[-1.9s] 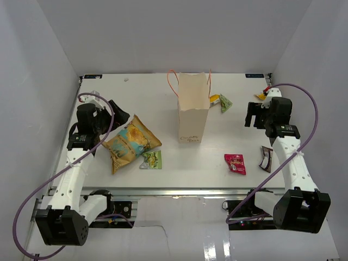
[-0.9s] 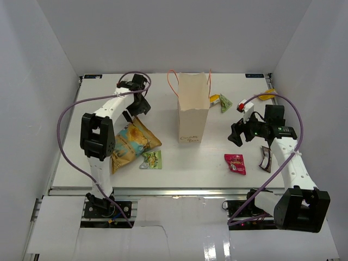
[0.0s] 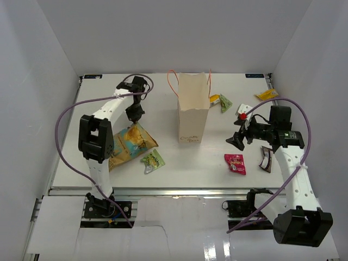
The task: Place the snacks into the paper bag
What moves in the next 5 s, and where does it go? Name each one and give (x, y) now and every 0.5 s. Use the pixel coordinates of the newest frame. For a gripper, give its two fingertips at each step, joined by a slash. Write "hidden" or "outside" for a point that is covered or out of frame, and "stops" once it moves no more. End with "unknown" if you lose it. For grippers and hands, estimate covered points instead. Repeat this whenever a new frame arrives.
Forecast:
large tan and teal chips bag: (128, 146) (133, 144) (133, 146) (134, 147) (138, 118) (157, 60) (199, 54) (208, 62) (198, 76) (192, 83) (197, 74)
robot's left gripper: (135, 122)/(135, 122) (135, 115)/(135, 115) (134, 120)/(134, 120) (133, 122)/(133, 122) (114, 106)/(129, 96) (83, 96)/(101, 88) (101, 108)/(118, 100) (109, 113)/(126, 106) (117, 123)/(132, 117) (118, 124)/(133, 118) (118, 126)/(134, 120)
robot's right gripper: (226, 139)/(233, 123) (176, 142)/(179, 121) (134, 144)/(146, 128) (138, 141)/(141, 137) (142, 121)/(142, 121) (175, 57)/(175, 56) (215, 54)/(216, 53) (219, 65)/(219, 64) (213, 77)/(214, 76) (198, 84)/(199, 83) (202, 75)/(202, 75)

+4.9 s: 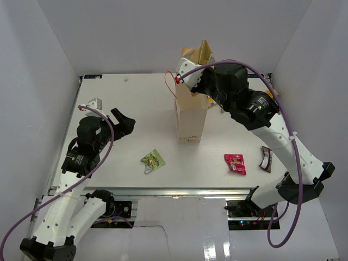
large tan and teal chips bag: (198, 69) (194, 85) hidden (191, 105) stops
green and silver snack packet: (153, 162) (153, 162) (153, 162) (153, 162) (153, 162) (152, 151) (167, 105) (187, 69) (200, 80) (201, 89) (200, 93)
robot's left gripper: (118, 126)/(134, 120) (118, 126)/(134, 120) (122, 129)/(137, 124) (133, 146)/(147, 138) (141, 166)/(153, 161) (147, 157)/(147, 157) (153, 82)/(153, 82) (186, 74)/(186, 74) (196, 78)/(196, 78) (192, 82)/(206, 82) (161, 87)/(178, 91)
robot's right gripper: (203, 71)/(203, 71) (200, 87)/(200, 86) (197, 96)/(198, 93) (186, 88)/(195, 64) (233, 78)/(251, 62) (244, 108)/(261, 99) (241, 114)/(257, 106) (241, 117)/(257, 110) (241, 120)/(256, 112) (238, 123)/(252, 117) (217, 107)/(231, 104)

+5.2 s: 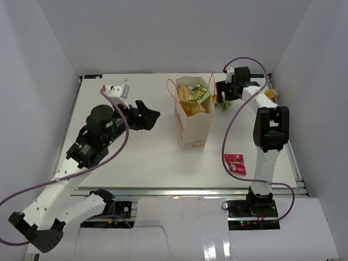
small green snack packet: (225, 103) (229, 92) (238, 64) (197, 79) (198, 92) (197, 93) (195, 96) stops
robot's left gripper: (142, 110)/(159, 112) (134, 131)/(150, 129) (138, 134)/(154, 133) (136, 135)/(152, 134) (136, 136)/(151, 135) (136, 136)/(152, 135) (136, 137)/(152, 135) (134, 138)/(150, 137) (138, 143)/(153, 142) (139, 144)/(153, 142) (138, 147)/(152, 144)
robot's right gripper: (218, 100)/(231, 97) (224, 104)/(226, 103) (239, 61)/(241, 59) (192, 78)/(194, 76) (192, 90)/(194, 88) (193, 90)/(199, 85) (197, 87)/(208, 75) (230, 129)/(241, 119) (230, 171)/(243, 161) (228, 174)/(238, 160) (235, 173)/(238, 167)

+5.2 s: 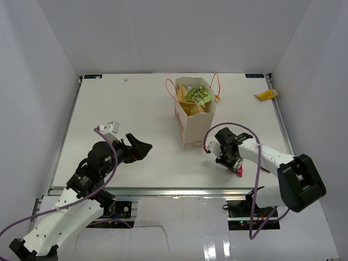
red snack packet: (234, 165) (216, 134) (197, 100) (191, 96) (186, 105) (186, 105) hidden hidden hidden hidden hidden
yellow candy packet: (213, 101) hidden hidden hidden hidden hidden hidden (213, 101) (213, 101) (213, 100) (219, 86)
robot's left gripper: (138, 147)/(151, 145) (139, 148)/(152, 145) (139, 145)/(153, 142) (137, 145)/(151, 142) (138, 146)/(152, 143) (138, 146)/(152, 143) (139, 145)/(153, 143) (143, 146)/(157, 145) (144, 149)/(159, 146) (150, 143)/(165, 140) (150, 140)/(165, 138)
robot's right gripper: (234, 171)/(235, 168) (220, 152)/(220, 149) (197, 106)/(197, 104) (191, 101)/(192, 100) (187, 111)/(188, 110) (186, 111)/(189, 105) (220, 91)/(232, 79) (218, 103)/(231, 105) (214, 96)/(226, 101) (212, 98)/(215, 100) (230, 82)/(230, 82)

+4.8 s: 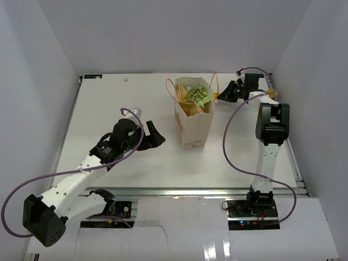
small green snack packet: (195, 97) (195, 97) (195, 97) (196, 99) (197, 99) (199, 103) hidden (201, 103) stops
yellow candy packet: (213, 99) (224, 65) (201, 55) (195, 91) (203, 98) (204, 105) stops
dark brown snack bar: hidden (266, 159) (266, 159) (266, 159) (266, 159) (266, 159) (266, 159) (266, 159) (266, 159) (265, 159) (257, 153)
robot's left gripper: (149, 142)/(164, 139) (150, 137)/(165, 136) (150, 134)/(164, 134) (145, 139)/(159, 139) (146, 141)/(160, 141) (146, 140)/(160, 140) (146, 140)/(160, 140) (146, 140)/(160, 140) (150, 139)/(163, 140) (154, 138)/(167, 140) (162, 138)/(172, 138)
robot's right gripper: (218, 97)/(219, 97) (237, 56)/(238, 56) (213, 43)/(213, 43) (197, 87)/(198, 87) (209, 85)/(209, 84) (207, 95)/(207, 94) (198, 101)/(210, 85) (237, 80)/(257, 70) (253, 152)/(273, 151) (259, 159)/(270, 159) (259, 151)/(259, 151)

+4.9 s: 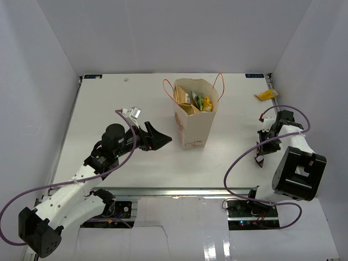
dark brown snack bar: (260, 155) (241, 143) (218, 147) (211, 145) (209, 142) (205, 110) (196, 100) stops
robot's left gripper: (161, 138)/(171, 138) (171, 138)/(180, 137) (193, 140)/(203, 137) (203, 141)/(210, 139) (208, 138)/(208, 138) (195, 87)/(196, 87) (195, 86)/(196, 86) (191, 74)/(205, 75) (142, 105)/(158, 107) (147, 125)/(163, 124) (154, 124)/(169, 121)
robot's right gripper: (260, 154)/(261, 154) (241, 144)/(241, 143) (214, 150)/(214, 149) (209, 144)/(209, 143) (209, 151)/(209, 137) (219, 132)/(224, 113) (231, 121)/(243, 106) (236, 112)/(254, 106) (253, 99)/(271, 103) (256, 93)/(271, 100) (261, 96)/(273, 104)

